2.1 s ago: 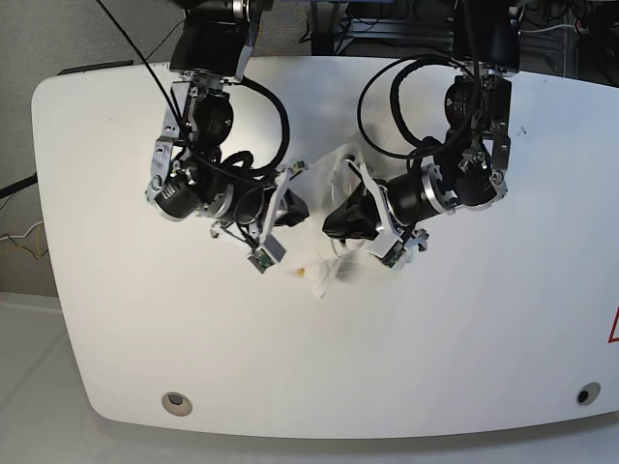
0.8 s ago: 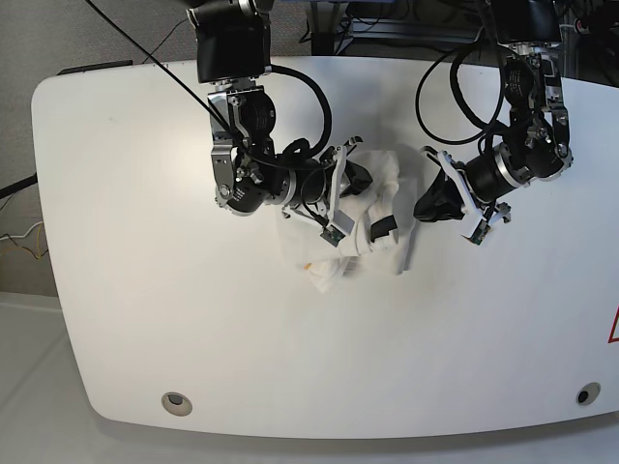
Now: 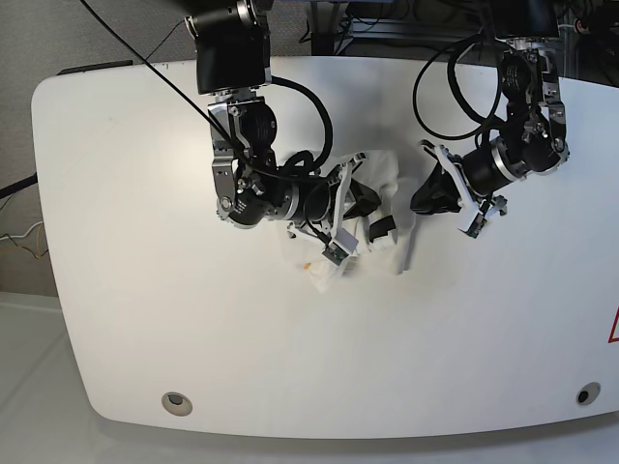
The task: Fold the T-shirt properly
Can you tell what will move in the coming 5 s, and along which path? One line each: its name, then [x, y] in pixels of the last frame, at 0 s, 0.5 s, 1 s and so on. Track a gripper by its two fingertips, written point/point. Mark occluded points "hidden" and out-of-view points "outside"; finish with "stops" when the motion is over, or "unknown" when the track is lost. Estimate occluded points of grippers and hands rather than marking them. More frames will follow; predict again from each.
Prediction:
white T-shirt: [345, 215] [345, 215] [345, 215] [345, 215] [345, 215] [345, 215] [339, 211] [321, 196] [307, 194] [294, 212] [291, 232]
robot's left gripper: [416, 212]/[415, 211] [413, 212]/[411, 211] [389, 214]/[388, 213] [359, 221]/[358, 220] [351, 217]/[350, 216] [358, 198]/[357, 197] [366, 191]/[365, 191] [374, 200]/[373, 199] [382, 206]/[381, 206] [382, 203]/[381, 203] [388, 203]/[387, 202]
robot's right gripper: [374, 203]/[371, 205] [374, 209]/[372, 211] [373, 226]/[371, 228] [374, 245]/[372, 247] [373, 250]/[370, 252] [362, 254]/[360, 256] [322, 240]/[320, 241] [297, 218]/[295, 219] [281, 212]/[279, 212] [254, 235]/[252, 235] [255, 245]/[254, 245]

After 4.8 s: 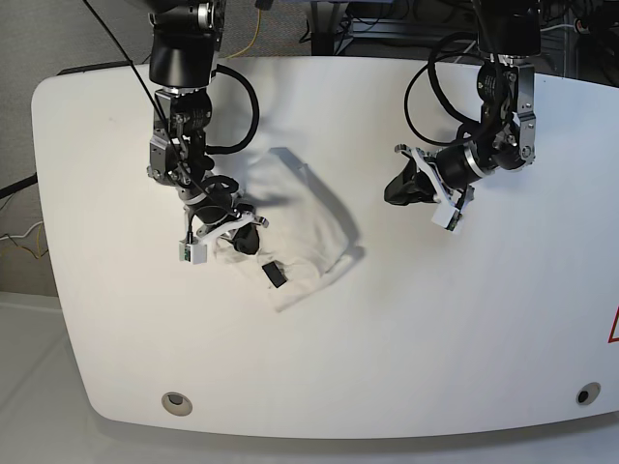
white T-shirt: [287, 230] [297, 236] [308, 226] [331, 220] [339, 216] [330, 218] stops
robot's left gripper: [390, 203]/[389, 202] [395, 203]/[394, 202] [395, 203]/[394, 202] [394, 203]/[393, 203] [399, 202]/[398, 202] [401, 206]/[400, 205] [403, 211]/[402, 210] [448, 205]/[447, 204] [513, 194]/[512, 193] [547, 157]/[546, 157] [567, 116]/[565, 115]
robot's right gripper: [250, 244]/[249, 244] [266, 246]/[265, 245] [273, 234]/[273, 233] [300, 233]/[299, 233] [305, 236]/[304, 236] [291, 266]/[290, 266] [268, 273]/[268, 273] [209, 249]/[208, 249] [163, 211]/[162, 211] [132, 162]/[131, 162] [104, 114]/[103, 114]

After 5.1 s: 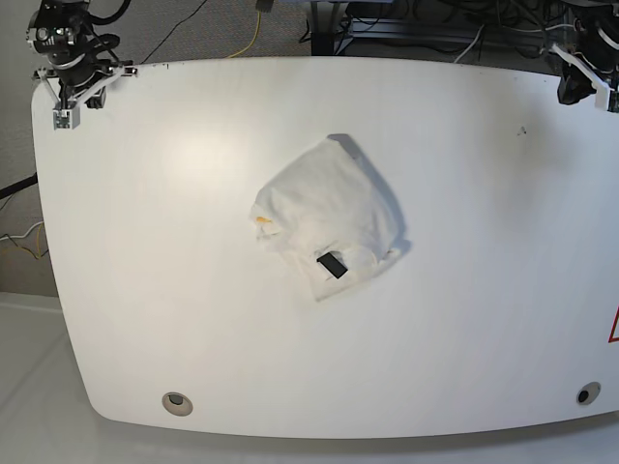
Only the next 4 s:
robot's left gripper: [566, 107]/[565, 106] [553, 60]/[551, 59] [525, 35]/[523, 35] [496, 19]/[495, 19] [462, 4]/[461, 4] outside [400, 16]/[399, 16] [391, 21]/[390, 21] [383, 27]/[382, 27]
robot's right gripper: [100, 106]/[99, 106] [93, 70]/[92, 70] [113, 22]/[112, 23] outside outside outside outside outside outside

